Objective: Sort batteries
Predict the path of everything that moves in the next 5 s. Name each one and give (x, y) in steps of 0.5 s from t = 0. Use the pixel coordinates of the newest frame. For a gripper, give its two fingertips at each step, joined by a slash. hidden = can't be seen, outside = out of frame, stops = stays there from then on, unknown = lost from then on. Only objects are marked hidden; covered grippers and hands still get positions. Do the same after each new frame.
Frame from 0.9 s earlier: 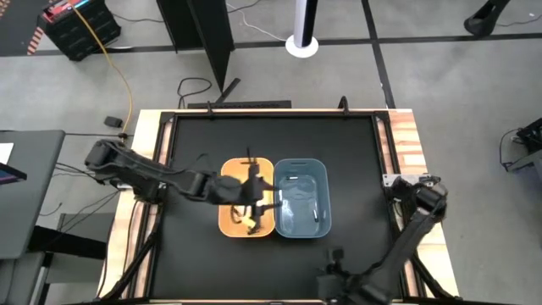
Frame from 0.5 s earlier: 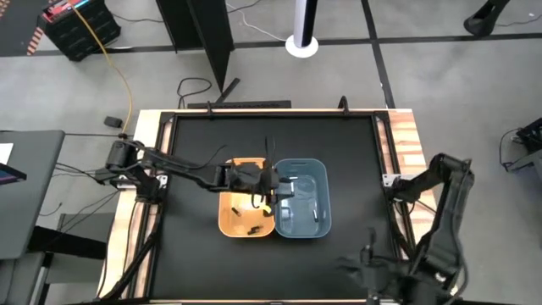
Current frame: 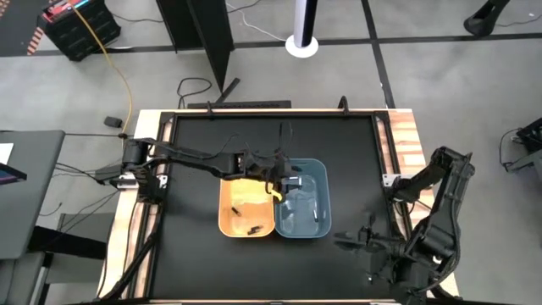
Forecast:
small silver battery: (300, 181) (305, 188) stops
left gripper: (302, 186)/(302, 169) (290, 181)/(288, 163) (236, 175)/(236, 173) (227, 173)/(227, 171) (222, 177)/(222, 175) (216, 180)/(216, 179) (211, 181)/(211, 180) (212, 180)/(212, 178) stops
right gripper: (333, 243)/(334, 235) (331, 237)/(332, 231) (317, 220)/(318, 218) (330, 186)/(330, 183) (342, 190)/(342, 188) (340, 188)/(340, 186) (340, 180)/(340, 179) stops

